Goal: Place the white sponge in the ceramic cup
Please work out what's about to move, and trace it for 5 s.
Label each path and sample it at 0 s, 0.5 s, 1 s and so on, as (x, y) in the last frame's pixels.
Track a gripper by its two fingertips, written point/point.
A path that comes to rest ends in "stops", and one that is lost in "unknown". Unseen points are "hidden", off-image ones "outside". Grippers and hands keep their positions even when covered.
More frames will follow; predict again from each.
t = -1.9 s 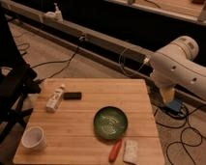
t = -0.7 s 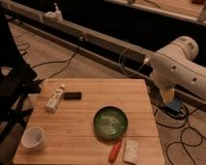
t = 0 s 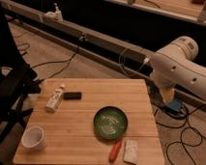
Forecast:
white sponge: (131, 152) (131, 152) (131, 152) (131, 152) (131, 152) (131, 152) (131, 152) (131, 152) (126, 150) (132, 142) (138, 134)
robot's right gripper: (167, 102)/(153, 79) (167, 102)/(153, 78) (160, 117)/(143, 97) (161, 135)/(141, 115) (161, 137)/(139, 118) (155, 147)/(132, 129) (151, 156)/(128, 139) (147, 162)/(126, 145) (140, 161)/(125, 148) (137, 151)/(134, 148) (144, 141)/(142, 140)

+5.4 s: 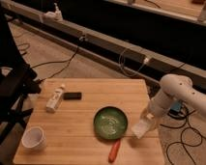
white sponge: (142, 127) (135, 121) (127, 115) (116, 110) (97, 109) (79, 114) (77, 117) (60, 118) (42, 118) (34, 127) (32, 134)
robot's right gripper: (146, 123)/(145, 122) (129, 110)/(128, 109) (128, 110)/(128, 109) (123, 105)/(122, 104) (102, 104)/(101, 103) (81, 109)/(80, 109) (81, 111)/(80, 110) (70, 111)/(68, 110) (46, 110)/(45, 109) (36, 120)/(34, 119) (33, 128)/(31, 127)

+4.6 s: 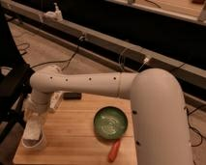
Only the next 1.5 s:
white sponge: (33, 129) (32, 134) stops
robot's right gripper: (34, 122)/(33, 122) (34, 128)/(29, 127) (42, 129)/(21, 125) (44, 130)/(18, 124)

